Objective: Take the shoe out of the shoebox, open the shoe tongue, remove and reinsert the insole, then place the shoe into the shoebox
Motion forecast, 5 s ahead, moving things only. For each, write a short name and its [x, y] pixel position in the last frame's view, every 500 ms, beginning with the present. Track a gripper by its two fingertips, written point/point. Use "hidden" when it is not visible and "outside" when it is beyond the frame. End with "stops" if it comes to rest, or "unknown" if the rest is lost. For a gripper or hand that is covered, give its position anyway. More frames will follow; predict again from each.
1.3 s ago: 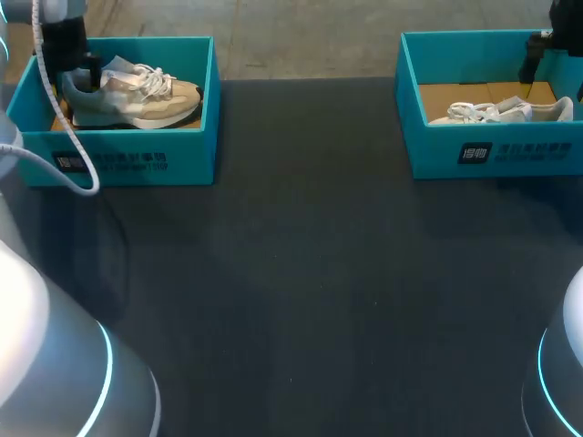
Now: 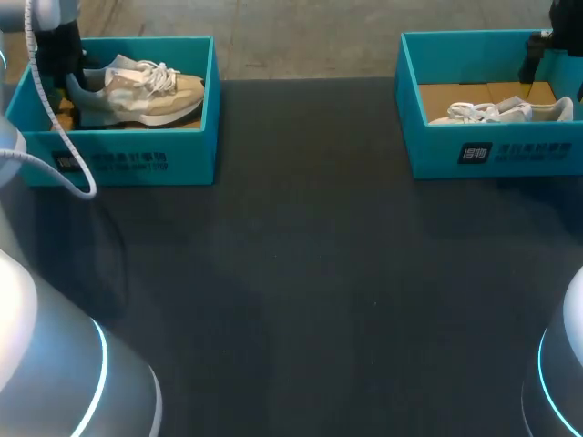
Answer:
beige sneaker with white laces: [136, 93] [130, 65] [124, 38] [118, 10] [132, 43] [146, 77] [162, 114] [184, 168] [206, 221] [211, 237] [240, 271]
robot's left gripper: [79, 97]/[70, 97] [72, 77]/[64, 77] [57, 40]/[48, 40] [52, 15]/[43, 15] [62, 17]/[52, 16] [68, 58]/[57, 57] [80, 125]/[69, 123] [98, 178]/[87, 175] [117, 213]/[106, 209] [118, 213]/[106, 210] [144, 241]/[133, 238]

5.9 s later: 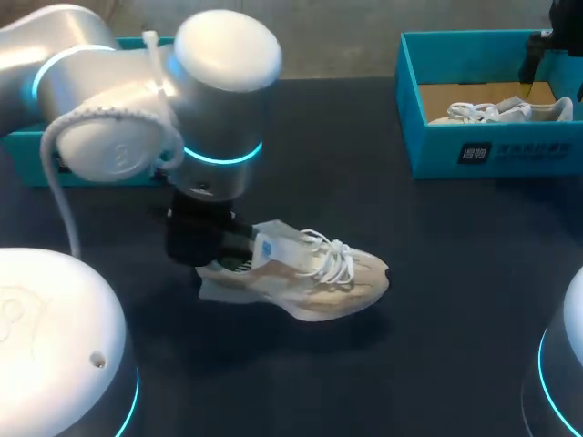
beige sneaker with white laces: [292, 272] [311, 281] [324, 292] [326, 292] [330, 292] stops
robot's left gripper: [198, 257]/[187, 254] [221, 274]/[210, 272] [236, 284]/[226, 282] [239, 281]/[229, 280] [246, 284]/[236, 282] [254, 284]/[241, 281] [271, 284]/[225, 275] [271, 275]/[221, 267] [252, 258]/[199, 253] [215, 241]/[160, 249] [202, 235]/[147, 257]

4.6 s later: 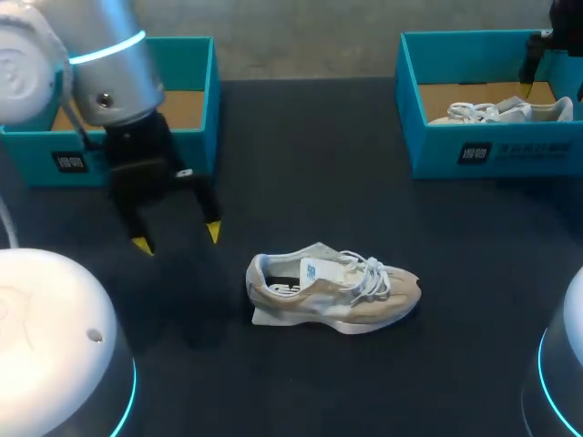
robot's left gripper: [212, 239]/[156, 251] [202, 235]/[147, 257] [203, 234]/[147, 258] [189, 210]/[144, 246] [176, 214]/[149, 253] [170, 223]/[152, 261] [174, 239]/[159, 278] [172, 243]/[158, 283] [183, 241]/[171, 282] [205, 244]/[197, 284] [205, 244]/[196, 284]

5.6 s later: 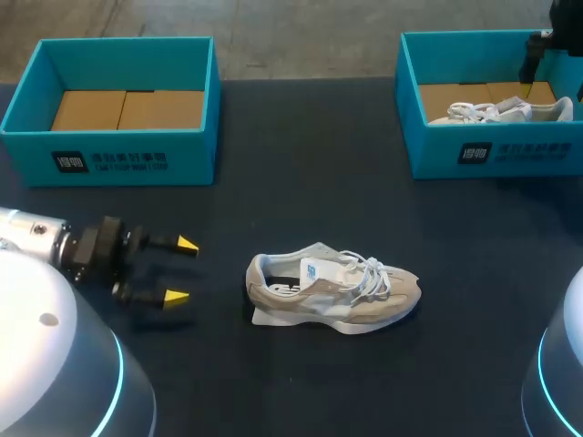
robot's left gripper: [196, 255]/[188, 296] [199, 271]/[193, 312] [205, 270]/[200, 311] [213, 269]/[211, 309] [233, 268]/[233, 309] [248, 267]/[247, 308] [260, 270]/[259, 310] [268, 271]/[267, 311] [275, 272]/[274, 312] [282, 270]/[281, 310] [285, 271]/[284, 310]

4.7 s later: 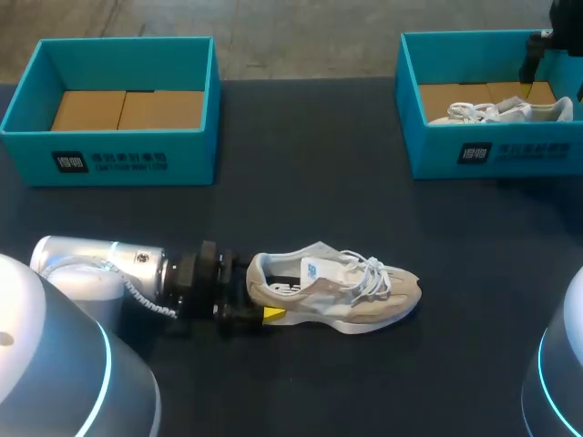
robot's right gripper: [526, 97]/[576, 100] [526, 97]/[576, 100] [526, 97]/[576, 100] [526, 97]/[576, 100] [526, 97]/[576, 100] [499, 101]/[550, 103] [445, 130]/[497, 134] [413, 141]/[466, 145] [409, 149]/[462, 151] [354, 203]/[408, 207] [322, 231]/[375, 236]

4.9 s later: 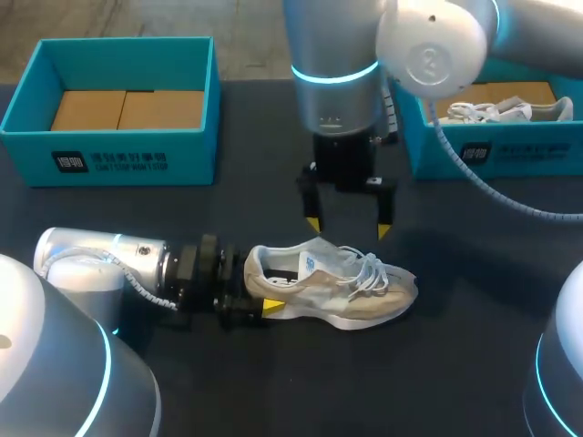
robot's right gripper: [324, 230]/[377, 235] [322, 233]/[375, 237] [293, 249]/[346, 246] [288, 263]/[337, 256] [288, 267]/[335, 258] [294, 276]/[341, 264] [308, 271]/[355, 261] [322, 267]/[370, 260] [322, 268]/[371, 266] [316, 271]/[367, 271] [330, 270]/[381, 272]

